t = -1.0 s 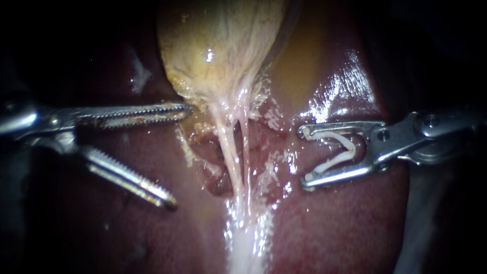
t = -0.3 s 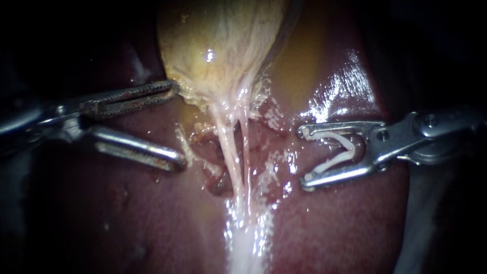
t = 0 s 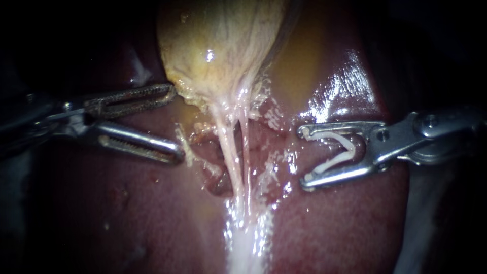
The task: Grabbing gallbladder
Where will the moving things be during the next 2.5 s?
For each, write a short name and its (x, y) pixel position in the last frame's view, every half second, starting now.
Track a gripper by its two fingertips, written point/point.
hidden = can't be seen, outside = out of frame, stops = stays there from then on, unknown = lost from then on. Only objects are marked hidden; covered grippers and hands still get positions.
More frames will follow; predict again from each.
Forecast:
left gripper: (176, 91)/(183, 155) (186, 84)/(203, 133) (199, 88)/(212, 114) (209, 96)/(212, 101) (198, 99)/(201, 103) (189, 101)/(192, 105)

